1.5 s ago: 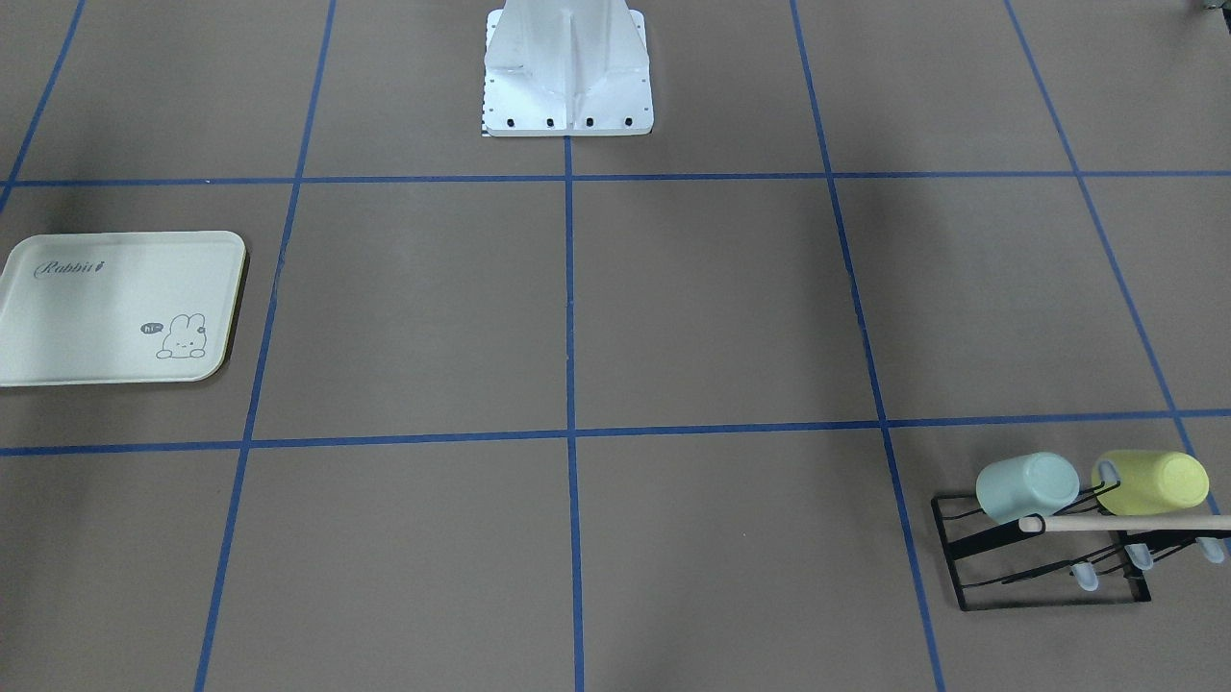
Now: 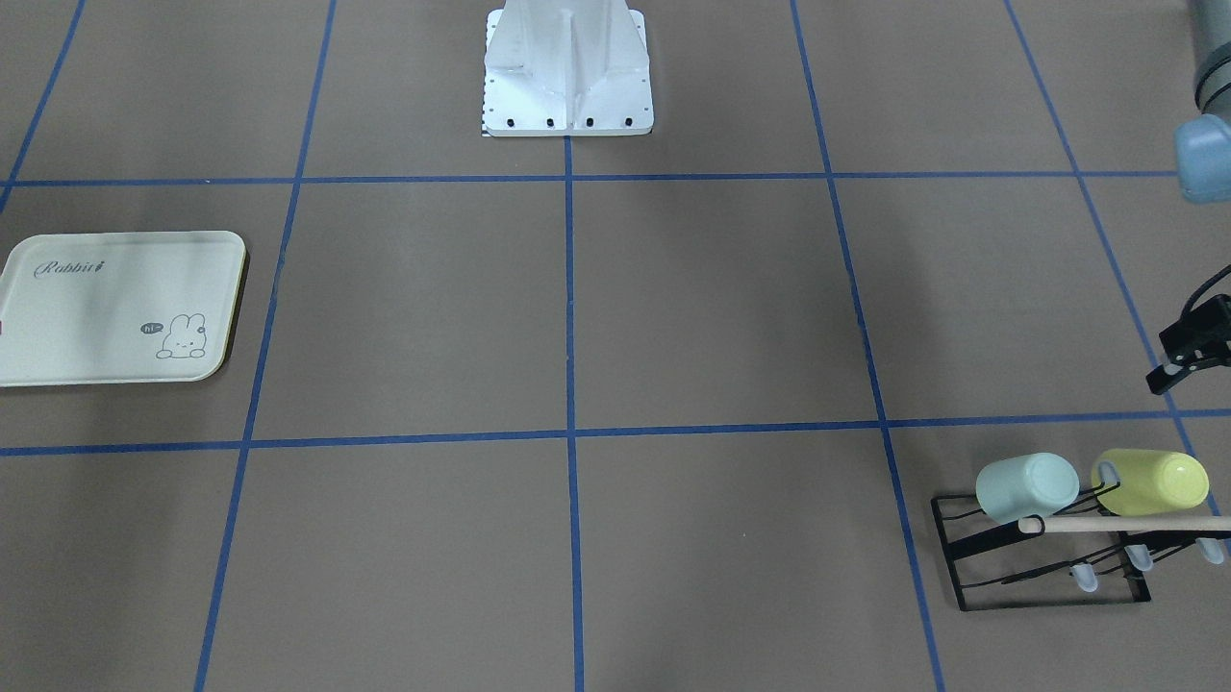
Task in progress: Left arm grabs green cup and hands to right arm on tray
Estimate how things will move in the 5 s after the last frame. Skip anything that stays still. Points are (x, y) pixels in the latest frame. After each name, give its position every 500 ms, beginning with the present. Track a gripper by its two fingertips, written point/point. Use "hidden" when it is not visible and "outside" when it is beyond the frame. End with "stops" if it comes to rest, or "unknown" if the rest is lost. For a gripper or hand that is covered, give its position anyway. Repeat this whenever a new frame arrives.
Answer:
pale green cup: (1027, 486) (1027, 486) (1027, 486) (1027, 486) (1027, 486) (1027, 486) (1027, 486) (1036, 488) (1046, 490) (1059, 468) (1064, 435)
robot's left gripper: outside/(1156, 388) (1155, 442)/(1071, 427) (1096, 451)/(1013, 443) (1091, 467)/(1006, 461) (1087, 477)/(1002, 471) (1071, 478)/(990, 472) (1072, 478)/(991, 470) (1076, 481)/(997, 473) (1077, 485)/(1017, 479) (1100, 481)/(1037, 474) (1118, 416)/(1052, 408)

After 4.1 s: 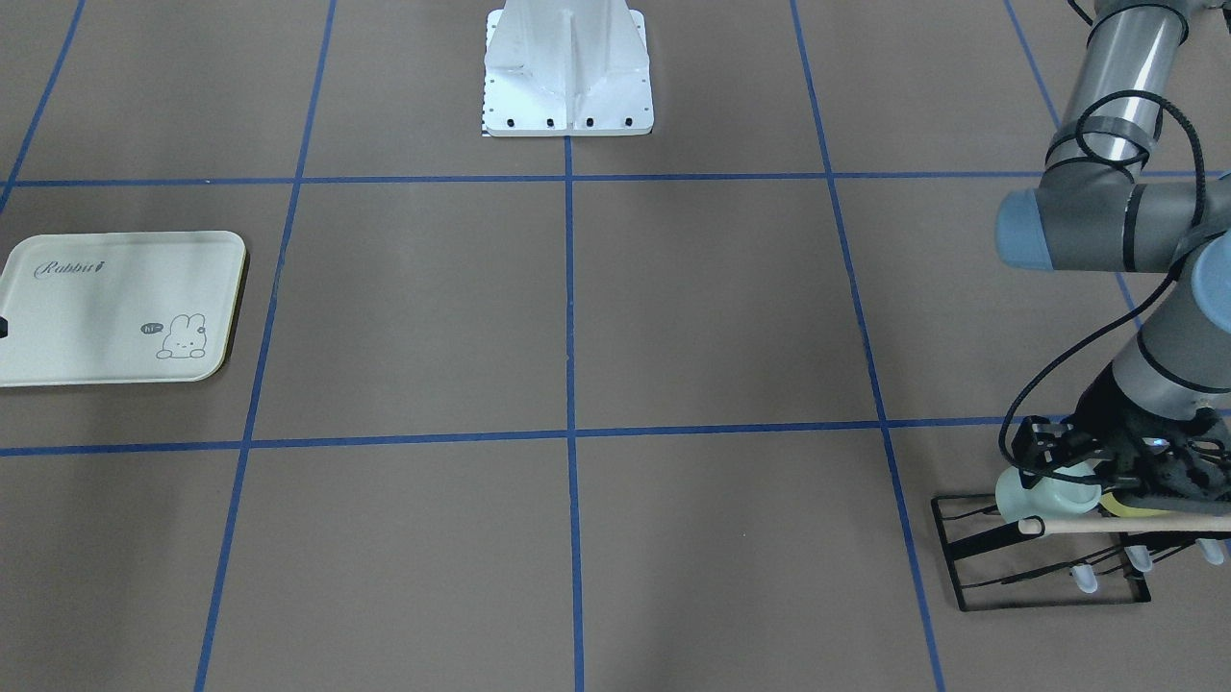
pale green cup: (1048, 490) (1062, 460) (1057, 425) (1031, 385) (979, 339) (841, 268) (734, 197) (677, 123) (621, 50) (599, 27) (590, 22)
robot's left gripper: (1086, 486)/(1025, 481) (1102, 470)/(1039, 464) (1119, 397)/(1053, 388) (1095, 365)/(1032, 360) (1033, 319)/(979, 312) (878, 253)/(833, 239) (767, 195)/(728, 176) (695, 119)/(660, 88) (651, 53)/(627, 7) (630, 22)/outside (620, 21)/outside
robot's right gripper: (2, 330)/outside (2, 330)/outside (2, 328)/outside (27, 335)/outside (140, 330)/(76, 350) (270, 297)/(222, 323) (365, 227)/(334, 276) (413, 110)/(401, 187) (441, 18)/(440, 111) outside/(466, 33) outside/(483, 5)

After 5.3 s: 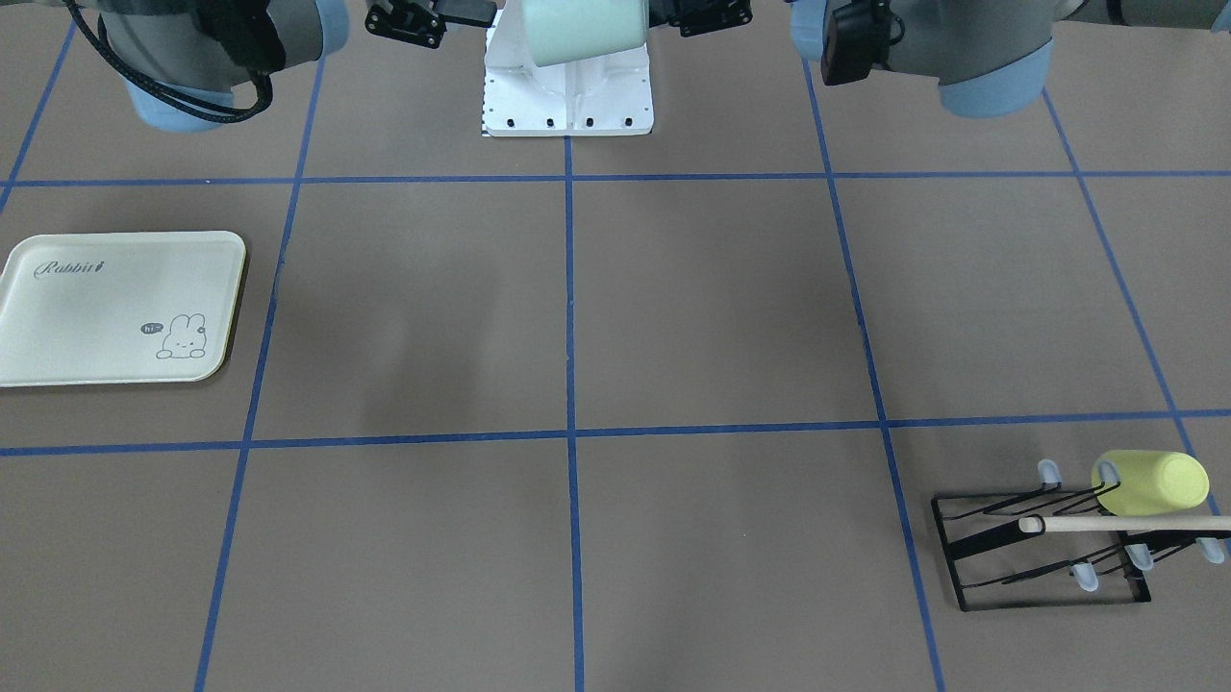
robot's right gripper: outside/(495, 13) outside/(520, 11) outside/(533, 14) outside/(531, 18) outside/(531, 17) outside/(540, 10) outside/(554, 4) outside/(564, 10) outside/(565, 17) outside/(570, 5) outside

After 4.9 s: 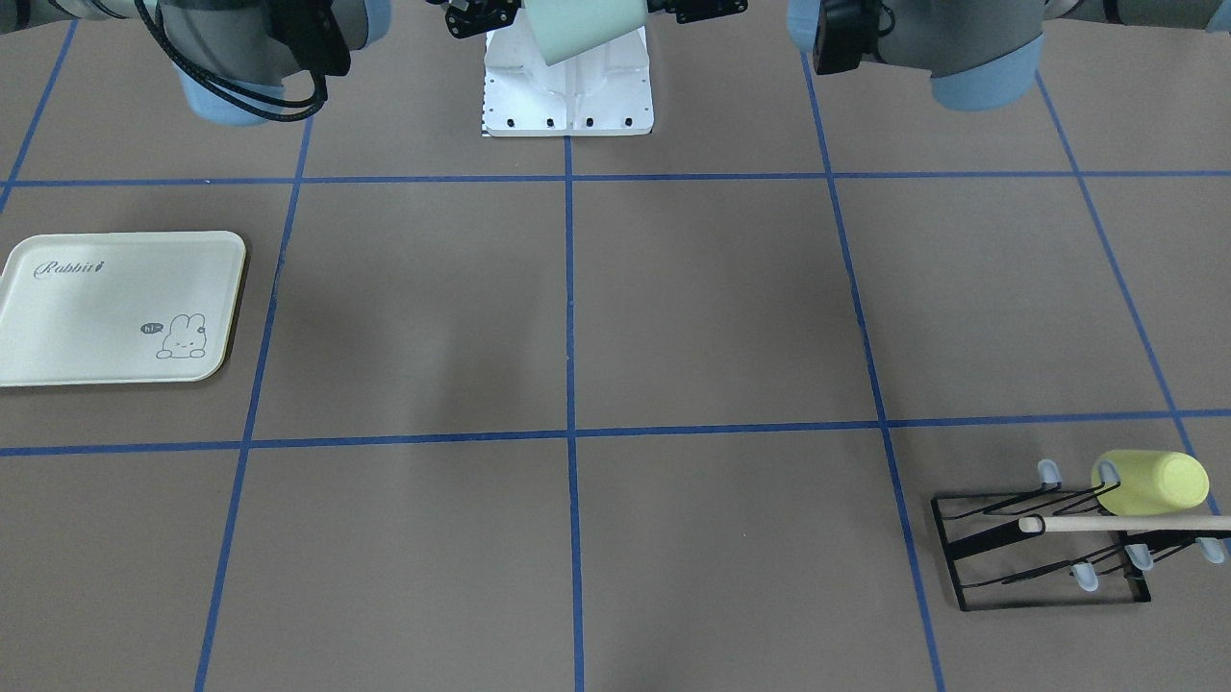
pale green cup: (583, 12) (554, 53) (526, 95) (489, 163) (438, 275) (359, 280) (277, 268) (202, 262) (151, 274) (101, 286) (89, 304)
robot's left gripper: (613, 11)/outside (622, 24)/outside (627, 33)/outside (646, 71)/(620, 18) (697, 171)/(664, 135) (789, 269)/(737, 251) (910, 305)/(848, 289) (1055, 325)/(978, 304) (1190, 319)/(1106, 294) outside/(1198, 297) outside/(1206, 295)
robot's right gripper: outside outside (542, 15)/(542, 20) (493, 156)/(492, 159) (455, 273)/(452, 275) (382, 310)/(379, 310) (300, 292)/(296, 292) (243, 263)/(238, 263) (196, 264)/(192, 264) (141, 289)/(137, 289) (83, 310)/(79, 310)

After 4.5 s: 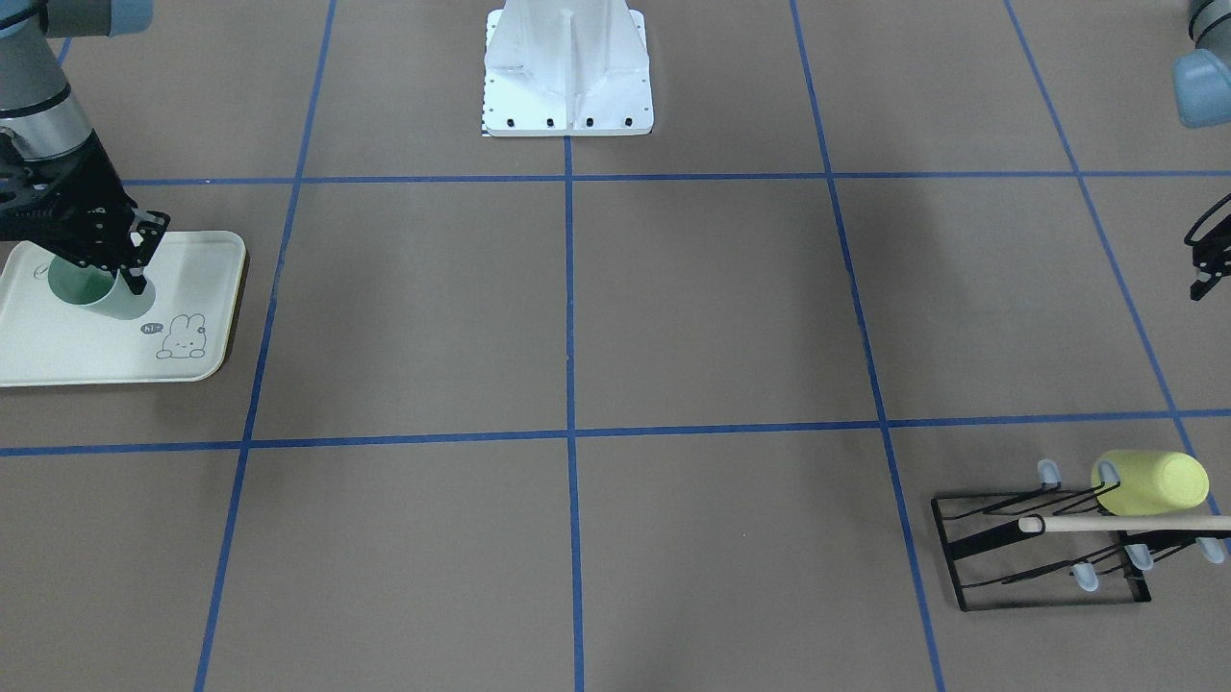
pale green cup: (100, 286) (88, 305) (77, 323) (69, 334) stops
robot's left gripper: outside/(1198, 297) outside/(1206, 295) outside/(1198, 292) outside/(1198, 292) outside/(1204, 288) outside/(1229, 263) outside outside outside stops
robot's right gripper: (140, 289)/(135, 289) (83, 310)/(78, 310) (72, 313)/(57, 313) (103, 298)/(23, 300) (56, 277)/outside outside outside outside outside outside outside

